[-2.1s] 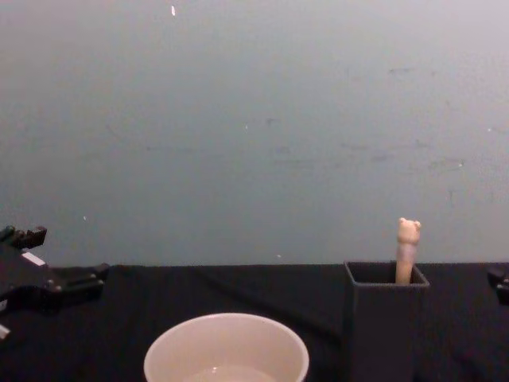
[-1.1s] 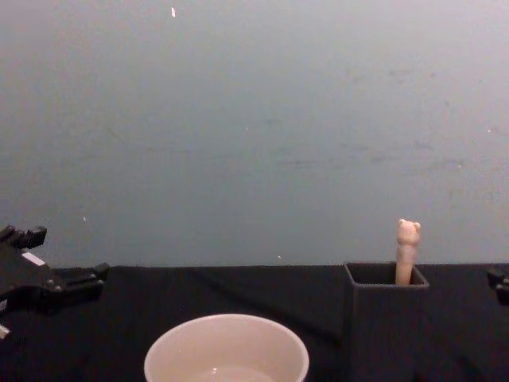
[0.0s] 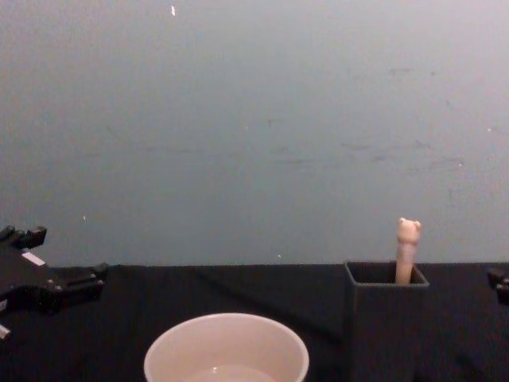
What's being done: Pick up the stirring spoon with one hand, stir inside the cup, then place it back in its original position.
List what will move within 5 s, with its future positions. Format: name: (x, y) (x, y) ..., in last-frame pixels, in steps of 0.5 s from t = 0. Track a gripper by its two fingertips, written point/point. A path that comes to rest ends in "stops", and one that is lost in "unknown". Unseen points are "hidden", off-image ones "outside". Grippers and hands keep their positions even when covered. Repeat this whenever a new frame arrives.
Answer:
metal spoon with bear-shaped handle: (401, 302) (401, 302) (401, 302) (401, 302) (401, 302) (401, 302) (401, 302) (402, 301) (398, 297) (401, 249) (398, 179)
robot's right gripper: (497, 277)/outside (492, 263)/outside (464, 258)/outside (413, 263)/(461, 247) (383, 249)/(430, 233) (372, 245)/(420, 228) (376, 243)/(416, 229) (388, 239)/(406, 233) (390, 238)/(400, 234) (394, 186)/(404, 182) (408, 104)/(419, 102)

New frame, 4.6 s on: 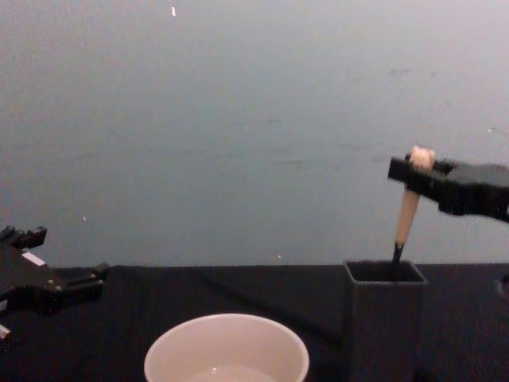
metal spoon with bear-shaped handle: (402, 237) (397, 165) (315, 184) (259, 255) (250, 278) (241, 300) (240, 310) (266, 311) (243, 347) (224, 319) (245, 305)
robot's right gripper: (398, 168)/(408, 165) (403, 92)/(413, 91) (318, 110)/(329, 109) (254, 182)/(265, 177) (232, 226)/(243, 217) (226, 241)/(237, 232) (227, 246)/(237, 237) (254, 246)/(264, 236) (226, 273)/(236, 261) (205, 252)/(216, 242) (230, 240)/(241, 231)

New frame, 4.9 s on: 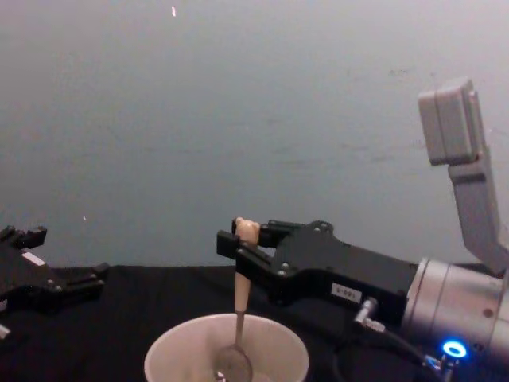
metal spoon with bear-shaped handle: (240, 305) (266, 308) (241, 310) (216, 312) (232, 304) (256, 297) (261, 320) (220, 329) (223, 318) (239, 302) (265, 311)
robot's right gripper: (226, 240)/(237, 231) (251, 243)/(262, 233) (236, 269)/(246, 258) (196, 255)/(207, 245) (217, 239)/(228, 230) (241, 232)/(252, 224) (254, 249)/(264, 239) (201, 263)/(212, 252) (199, 240)/(210, 231) (224, 235)/(235, 226) (251, 243)/(262, 234)

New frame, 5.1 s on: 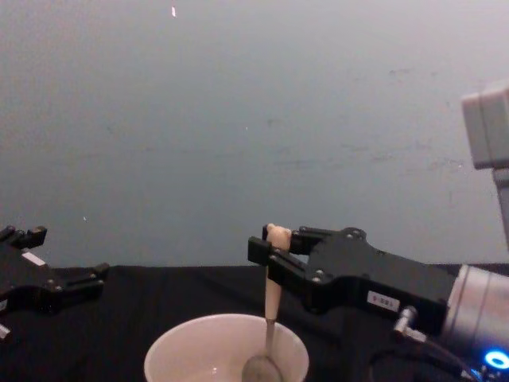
metal spoon with bear-shaped handle: (270, 314) (237, 321) (214, 324) (237, 314) (255, 276) (298, 204) (363, 159) (399, 170) (399, 209) (392, 249) (387, 283)
robot's right gripper: (256, 247)/(267, 238) (223, 261)/(234, 251) (196, 252)/(208, 243) (229, 245)/(241, 236) (239, 225)/(250, 216) (286, 122)/(297, 115) (370, 71)/(379, 65) (402, 94)/(411, 87) (392, 139)/(402, 132) (388, 183)/(398, 178) (378, 218)/(390, 214)

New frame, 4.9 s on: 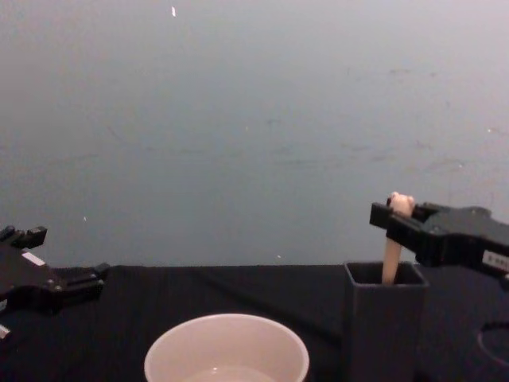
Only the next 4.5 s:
metal spoon with bear-shaped handle: (387, 279) (387, 298) (387, 298) (389, 302) stops
robot's right gripper: (380, 213)/(391, 209) (377, 235)/(389, 230) (378, 235)/(390, 230) (364, 237)/(398, 224) (357, 241)/(407, 221) (419, 138)/(478, 130) (431, 269)/(490, 254) (429, 280)/(487, 264) stops

